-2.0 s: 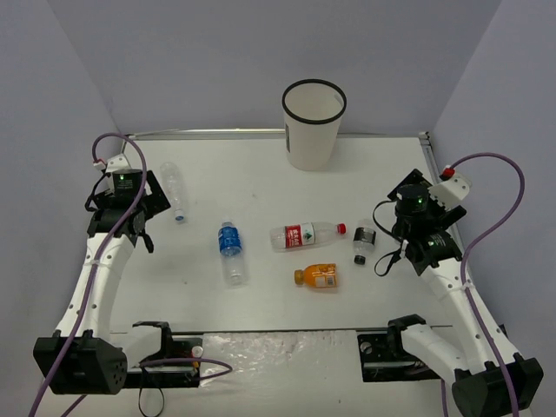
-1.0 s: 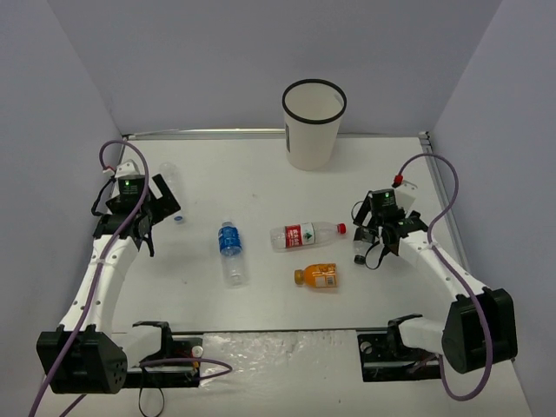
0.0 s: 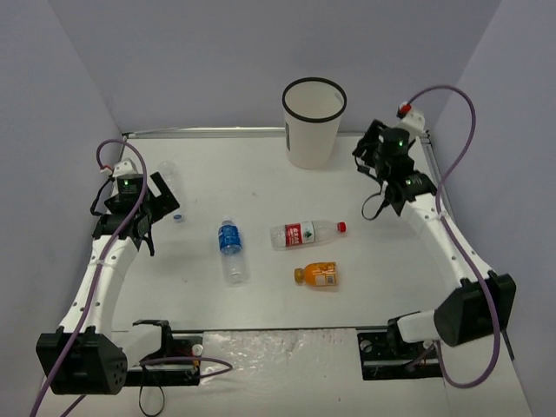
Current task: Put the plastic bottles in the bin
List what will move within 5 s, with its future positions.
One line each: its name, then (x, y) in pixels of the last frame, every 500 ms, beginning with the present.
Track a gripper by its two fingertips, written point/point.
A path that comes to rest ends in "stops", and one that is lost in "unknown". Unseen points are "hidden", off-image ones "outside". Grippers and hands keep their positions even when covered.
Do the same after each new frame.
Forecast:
clear unlabeled bottle: (174, 190) (174, 190) (174, 190) (174, 190) (174, 190) (178, 189) (210, 166) (253, 164) (258, 166) (287, 131) (319, 73)
robot's left gripper: (144, 218)/(171, 202) (147, 218)/(175, 203) (147, 218)/(175, 203) (146, 186)/(172, 173) (161, 189)/(183, 179) (176, 191)/(186, 186) (230, 144)/(241, 145) (265, 163)/(276, 164) (257, 157)/(269, 157) (218, 164)/(251, 160) (187, 189)/(218, 181)
robot's right gripper: (361, 145)/(376, 152) (310, 70)/(326, 74) (298, 93)/(328, 96) (338, 144)/(368, 152) (360, 158)/(389, 169) (363, 169)/(392, 179) (319, 185)/(344, 184) (269, 195)/(286, 182) (243, 197)/(252, 190) (293, 131)/(307, 131) (301, 94)/(315, 93)

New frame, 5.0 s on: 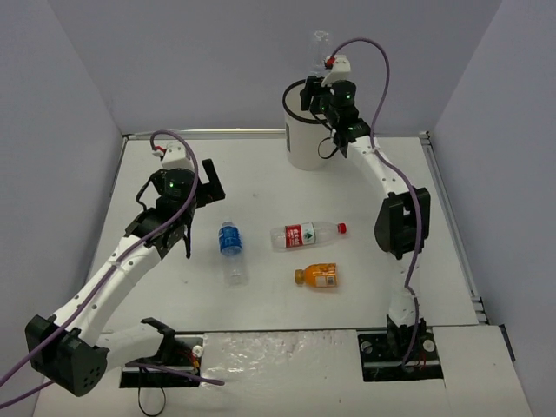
clear unlabeled bottle: (320, 71) (316, 97) hidden hidden hidden hidden hidden hidden hidden hidden hidden
red-label bottle: (306, 235) (306, 235) (306, 235) (306, 235) (306, 235) (306, 235) (306, 235) (305, 212) (329, 122) (332, 67) (312, 115)
robot's left gripper: (187, 188)/(218, 180) (189, 192)/(220, 185) (191, 194)/(221, 188) (190, 198)/(220, 191) (188, 202)/(218, 196) (182, 204)/(213, 197) (178, 206)/(209, 199) (175, 206)/(206, 199) (167, 207)/(198, 198) (162, 208)/(193, 198) (165, 211)/(195, 202)
robot's right gripper: (301, 92)/(316, 91) (301, 104)/(323, 103) (303, 94)/(331, 92) (322, 90)/(355, 90) (288, 209)/(302, 180) (287, 243)/(294, 217) (288, 249)/(296, 226) (293, 228)/(298, 216) (289, 105)/(303, 94) (318, 58)/(332, 58) (306, 83)/(332, 82)

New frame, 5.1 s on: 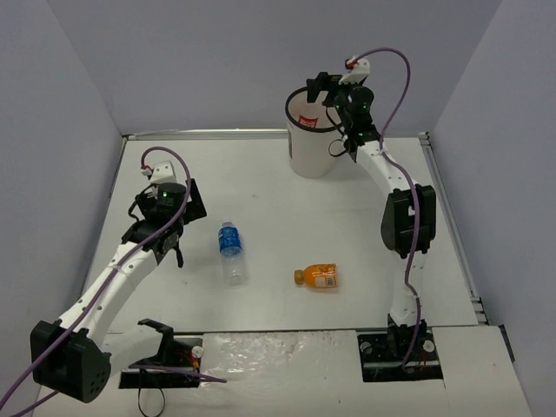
orange bottle: (317, 275) (317, 275) (317, 275) (317, 275) (320, 277) (314, 274) (295, 220) (310, 106) (312, 115) (313, 122) (313, 124)
robot's left gripper: (165, 212)/(196, 202) (167, 212)/(197, 203) (171, 213)/(201, 204) (171, 213)/(201, 204) (170, 213)/(201, 204) (169, 213)/(199, 204) (171, 213)/(201, 204) (175, 212)/(205, 204) (180, 213)/(210, 205) (181, 211)/(211, 203) (188, 214)/(218, 207)
robot's right gripper: (308, 79)/(334, 78) (304, 127)/(336, 125) (293, 228)/(319, 216) (287, 280)/(309, 260) (298, 287)/(320, 266) (307, 280)/(318, 271) (278, 219)/(294, 211) (306, 72)/(326, 72) (304, 100)/(321, 99) (300, 94)/(329, 93) (326, 107)/(358, 108)

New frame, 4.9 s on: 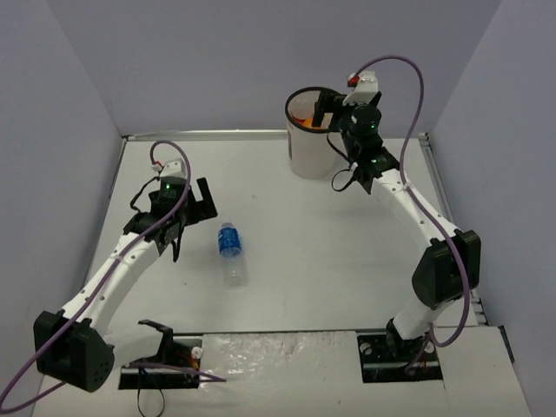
blue-label bottle: (231, 252) (231, 252) (231, 252) (231, 252) (230, 238) (231, 202) (229, 199) (232, 194) (268, 159) (306, 100) (320, 84)
robot's left gripper: (184, 212)/(214, 204) (203, 224)/(234, 220) (214, 235)/(244, 233) (216, 241)/(243, 240) (224, 234)/(238, 232) (227, 189)/(242, 186) (226, 194)/(241, 191) (219, 192)/(246, 186) (199, 188)/(230, 179) (178, 197)/(208, 185) (169, 203)/(198, 190)
robot's right gripper: (318, 102)/(350, 103) (341, 144)/(372, 150) (341, 168)/(370, 175) (344, 173)/(374, 180) (314, 187)/(338, 182) (251, 234)/(264, 216) (230, 228)/(240, 215) (229, 220)/(234, 214) (270, 183)/(281, 179) (308, 75)/(324, 70) (309, 103)/(323, 99)

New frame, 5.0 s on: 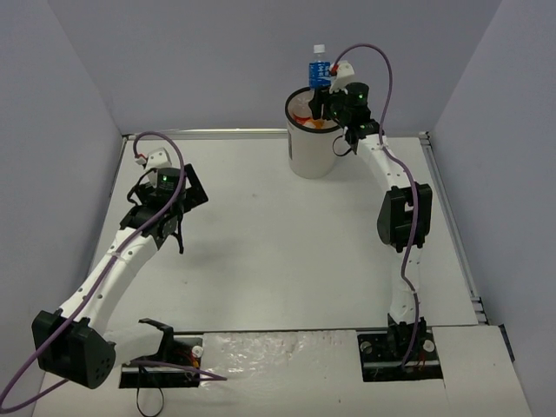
blue-label bottle: (320, 85) (315, 84) (294, 90) (279, 109) (263, 132) (252, 139) (244, 139) (238, 140) (234, 142) (232, 145) (244, 150)
robot's left gripper: (169, 203)/(198, 190) (168, 205)/(198, 192) (168, 205)/(197, 193) (167, 205)/(197, 193) (167, 205)/(197, 193) (184, 191)/(213, 180) (220, 150)/(246, 141) (227, 158)/(249, 150) (238, 153)/(247, 150) (231, 159)/(241, 157) (247, 188)/(256, 191)
robot's right gripper: (309, 103)/(323, 99) (306, 104)/(319, 100) (286, 111)/(298, 106) (294, 109)/(314, 105) (301, 109)/(317, 106) (297, 94)/(325, 87) (323, 83)/(356, 74) (335, 104)/(369, 96) (334, 112)/(368, 104) (307, 129)/(334, 117) (272, 152)/(289, 144)

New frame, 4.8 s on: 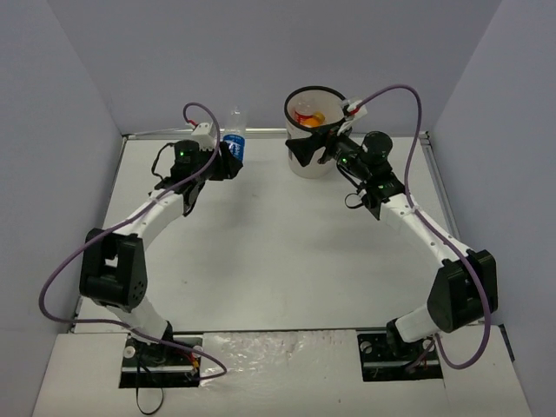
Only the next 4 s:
blue-label bottle: (234, 142) (255, 159) (268, 165) (274, 154) (292, 126) (318, 91) (321, 99) (323, 107) (325, 113)
robot's left gripper: (233, 164)/(243, 164) (255, 193)/(265, 198) (259, 191)/(268, 197) (256, 187)/(271, 196) (235, 186)/(263, 196) (216, 187)/(246, 193) (212, 189)/(242, 193) (215, 190)/(244, 193) (216, 191)/(245, 194)
robot's right gripper: (287, 142)/(308, 130) (268, 159)/(282, 153) (265, 163)/(282, 158) (265, 154)/(271, 153) (301, 96)/(313, 93) (310, 88)/(322, 86) (302, 100)/(319, 95) (305, 101)/(334, 97) (309, 89)/(339, 86)

